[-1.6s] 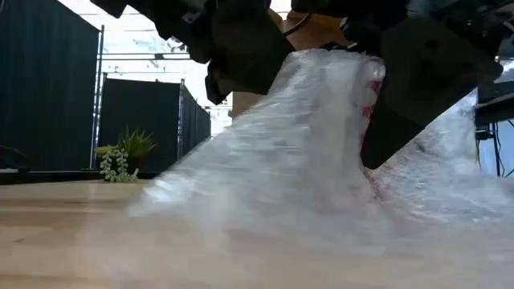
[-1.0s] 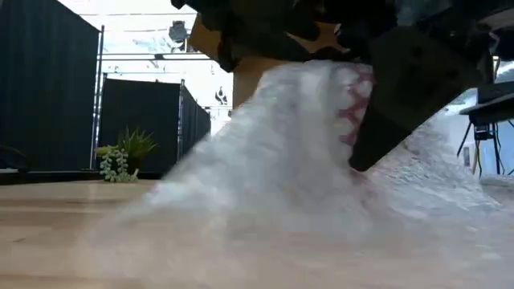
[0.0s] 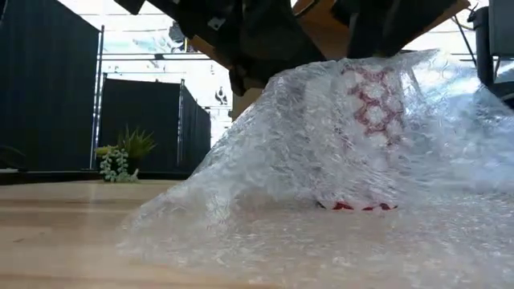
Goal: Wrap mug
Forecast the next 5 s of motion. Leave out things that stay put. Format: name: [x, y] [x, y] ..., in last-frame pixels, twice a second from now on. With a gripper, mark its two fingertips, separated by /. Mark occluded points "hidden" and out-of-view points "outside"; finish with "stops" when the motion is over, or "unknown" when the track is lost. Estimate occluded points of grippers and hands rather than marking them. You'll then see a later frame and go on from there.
red and white patterned mug: [353, 138] [355, 138] [356, 138] [356, 138] [357, 138] [360, 138] [361, 138] stops
clear bubble wrap sheet: [337, 177] [333, 170] [329, 166] [333, 173] [353, 178] [365, 181] [365, 181] [365, 181] [366, 181] [371, 166] [373, 157]
left gripper: [345, 92]/[325, 100] [347, 92]/[327, 100] [348, 92]/[328, 100] [348, 92]/[328, 100] [350, 91]/[330, 99] [352, 90]/[332, 98] [353, 90]/[333, 98] stops
right gripper: [377, 68]/[353, 68] [377, 68]/[351, 68] [376, 68]/[350, 67] [372, 71]/[352, 64] [383, 84]/[348, 62] [377, 58]/[357, 16] outside outside outside [442, 20]/[418, 16] [448, 32]/[424, 28]

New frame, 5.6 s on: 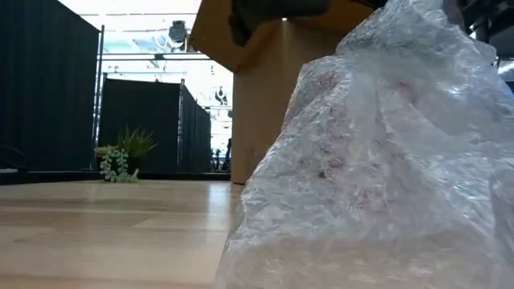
red and white patterned mug: [373, 140] [380, 140] [380, 140] [380, 140] [380, 140] [377, 142] [375, 143] [377, 143] [378, 143] [382, 143] [397, 146]
clear bubble wrap sheet: [381, 157] [390, 157] [391, 155] [392, 153] [392, 153] [381, 177] [370, 174] [355, 162] [351, 157] [355, 154] [348, 140]
left gripper: [337, 8]/[321, 12] [369, 88]/[349, 95] [371, 88]/[351, 95] [373, 88]/[353, 95] [373, 88]/[353, 95] [377, 87]/[357, 93] [373, 63]/[350, 67] [373, 75]/[352, 82] [376, 80]/[356, 88] [380, 80]/[360, 88] [379, 87]/[359, 96]
right gripper: [434, 52]/[410, 44] [434, 52]/[410, 44] [440, 46]/[416, 38] [446, 40]/[422, 32] [426, 48]/[398, 36] [399, 138]/[373, 96] [398, 127]/[373, 86] [412, 48]/[394, 33] [451, 64]/[428, 43] [481, 111]/[455, 79] [450, 77]/[426, 59]

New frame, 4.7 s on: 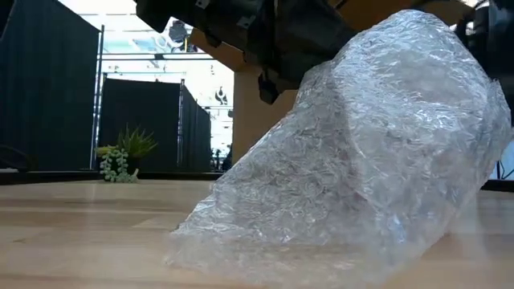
red and white patterned mug: [384, 143] [406, 149] [443, 144] [440, 145] [413, 145] [394, 133] [394, 135] [394, 136] [394, 136] [396, 132] [387, 132]
clear bubble wrap sheet: [357, 153] [341, 132] [359, 157] [366, 145] [353, 103] [288, 116] [284, 134] [283, 149] [299, 139] [335, 101] [324, 103]
left gripper: [381, 80]/[361, 88] [377, 92]/[357, 100] [356, 130]/[339, 135] [365, 112]/[345, 120] [360, 75]/[340, 83] [354, 54]/[334, 62] [358, 64]/[338, 72] [360, 71]/[340, 79] [347, 66]/[327, 74] [318, 78]/[298, 85] [304, 105]/[284, 109]
right gripper: [486, 120]/[462, 88] [426, 48]/[402, 40] [396, 59]/[380, 48] [411, 56]/[394, 48] [437, 59]/[417, 50] [449, 77]/[429, 59] [447, 101]/[427, 75] [445, 122]/[425, 90] [448, 128]/[427, 95] [473, 131]/[449, 90] [469, 145]/[445, 97]

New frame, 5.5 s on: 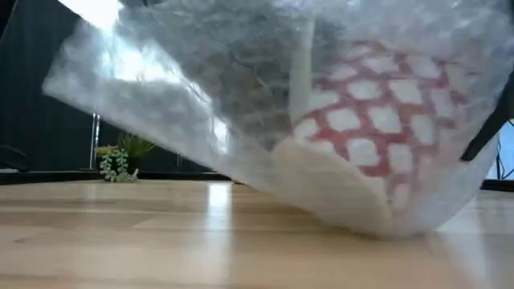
red and white patterned mug: [377, 132] [432, 128] [426, 140] [427, 141] [430, 143] [430, 143] [431, 143] [434, 142] [437, 140] [440, 138] [434, 139]
clear bubble wrap sheet: [313, 104] [390, 123] [390, 132] [396, 133] [406, 136] [406, 139] [403, 142] [404, 140] [409, 134] [414, 128] [411, 133]
left gripper: [289, 132]/[269, 132] [316, 116]/[299, 116] [377, 54]/[357, 66] [394, 59]/[369, 74] [394, 55]/[369, 80] [396, 58]/[372, 80] [400, 62]/[375, 80] [401, 60]/[375, 80] [401, 56]/[374, 80] stops
right gripper: [464, 159]/[442, 104] [496, 127]/[452, 74] [488, 139]/[446, 80] [491, 125]/[443, 73] [483, 54]/[424, 29] [467, 66]/[422, 36] [481, 127]/[439, 77] [487, 128]/[445, 74] [488, 86]/[452, 51] [490, 44]/[458, 28] [501, 78]/[471, 50]

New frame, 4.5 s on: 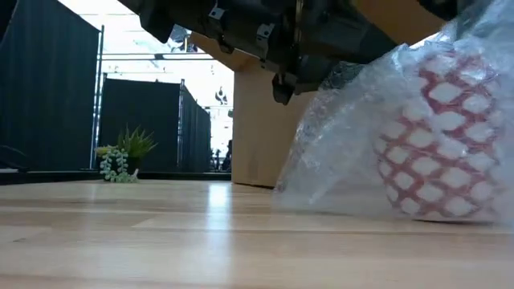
red and white patterned mug: [440, 138] [434, 139] [430, 140] [432, 139] [433, 139] [434, 139] [434, 140] [426, 140] [428, 139] [439, 139] [450, 140]
clear bubble wrap sheet: [414, 128] [411, 133] [410, 135] [413, 130] [414, 129] [414, 130] [414, 138] [414, 138] [417, 135] [415, 135] [422, 136]
left gripper: [400, 52]/[373, 80] [400, 52]/[373, 80] [400, 52]/[373, 80] [400, 52]/[373, 80] [400, 52]/[373, 80] [400, 54]/[373, 80] [402, 58]/[373, 80] [315, 36]/[304, 59] [340, 73]/[330, 87] [368, 67]/[352, 83] [380, 78]/[361, 93]
right gripper: [490, 44]/[458, 28] [501, 78]/[471, 50] [505, 91]/[475, 59] [479, 22]/[441, 15] [418, 38]/[390, 21] [466, 8]/[418, 52] [458, 112]/[414, 68] [434, 125]/[385, 76] [435, 127]/[385, 76] [447, 125]/[396, 75] [450, 108]/[399, 61]

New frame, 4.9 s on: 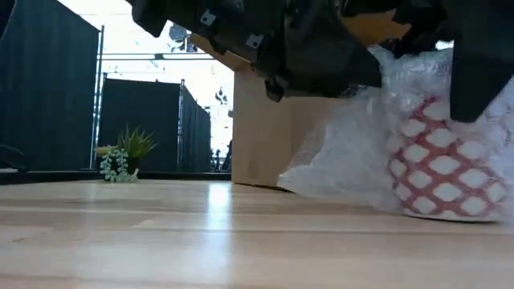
red and white patterned mug: [450, 140] [450, 138] [455, 142] [461, 146] [464, 149] [468, 144] [458, 161] [413, 159] [402, 159] [410, 153] [406, 135]
clear bubble wrap sheet: [422, 136] [426, 132] [433, 131] [441, 129] [446, 127] [446, 120] [446, 116] [408, 122] [400, 121] [412, 114] [418, 108]
left gripper: [381, 76]/[361, 92] [379, 84]/[357, 98] [381, 91]/[360, 106] [383, 98]/[362, 114] [384, 102]/[364, 119] [414, 64]/[398, 84] [398, 80]/[381, 96] [375, 54]/[356, 71] [324, 27]/[342, 76] [290, 3]/[347, 87] [353, 0]/[377, 60]
right gripper: [463, 121]/[406, 72] [399, 55]/[373, 16] [399, 54]/[398, 18] [400, 53]/[423, 19] [426, 44]/[466, 24] outside [502, 40]/[478, 24] [499, 148]/[469, 87] [504, 188]/[474, 112] [508, 191]/[479, 110] [492, 210]/[458, 104]

